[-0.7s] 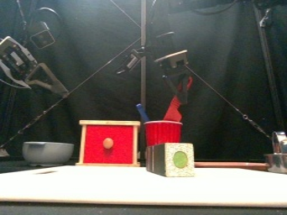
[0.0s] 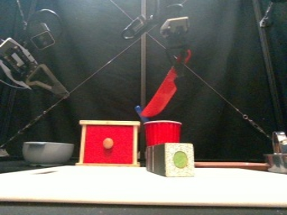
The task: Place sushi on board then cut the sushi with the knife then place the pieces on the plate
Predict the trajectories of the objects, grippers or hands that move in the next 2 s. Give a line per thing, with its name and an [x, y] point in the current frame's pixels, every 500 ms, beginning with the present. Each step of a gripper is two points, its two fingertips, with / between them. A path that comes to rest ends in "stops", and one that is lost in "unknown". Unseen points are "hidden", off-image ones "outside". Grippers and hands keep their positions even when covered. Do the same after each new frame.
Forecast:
red plastic knife: [165, 88] [173, 55] [176, 43] [172, 56] [168, 70]
left gripper: [69, 94]/[67, 97] [75, 80]/[73, 83] [84, 49]/[84, 57] [95, 27]/[100, 44] [109, 27]/[117, 54]
right gripper: [181, 76]/[177, 74] [194, 49]/[190, 47] [202, 44]/[198, 41] [199, 63]/[196, 59] [196, 75]/[192, 72]

